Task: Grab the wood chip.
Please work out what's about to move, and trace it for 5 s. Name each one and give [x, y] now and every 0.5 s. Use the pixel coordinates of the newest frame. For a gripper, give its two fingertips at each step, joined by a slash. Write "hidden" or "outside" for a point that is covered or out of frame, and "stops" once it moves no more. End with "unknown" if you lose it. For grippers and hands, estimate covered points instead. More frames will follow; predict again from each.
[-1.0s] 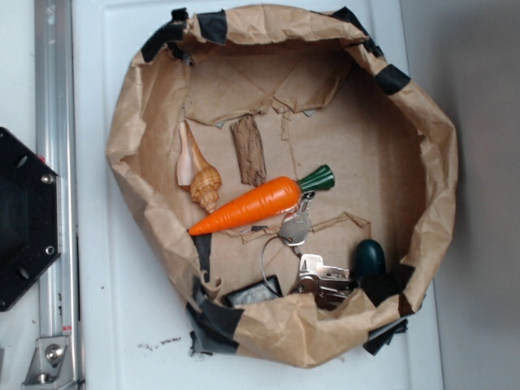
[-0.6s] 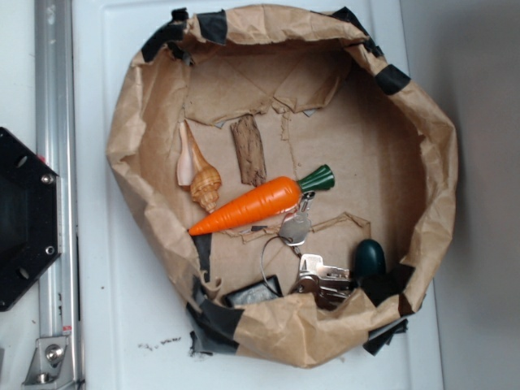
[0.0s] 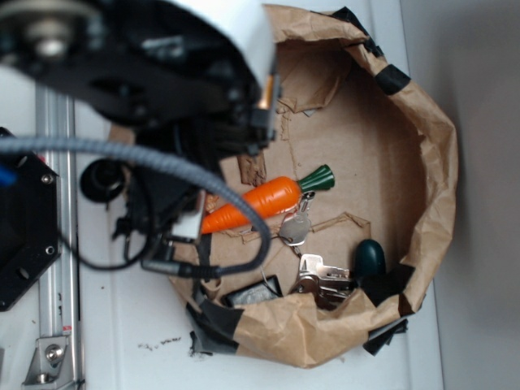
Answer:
spiral seashell: [197, 171] [197, 171] [197, 171] [197, 171] [189, 176] [182, 185] [184, 188] [188, 192] [192, 195] stops
robot's right gripper: [222, 108]/[204, 211] [287, 93]/[248, 169] [290, 112]/[250, 173] [286, 108]/[245, 167] [282, 111]/[240, 164] [279, 129]/[234, 177] [285, 134]/[241, 182] [293, 135]/[251, 181] [283, 145]/[256, 176] [281, 147]/[255, 175] [271, 138]/[251, 174]

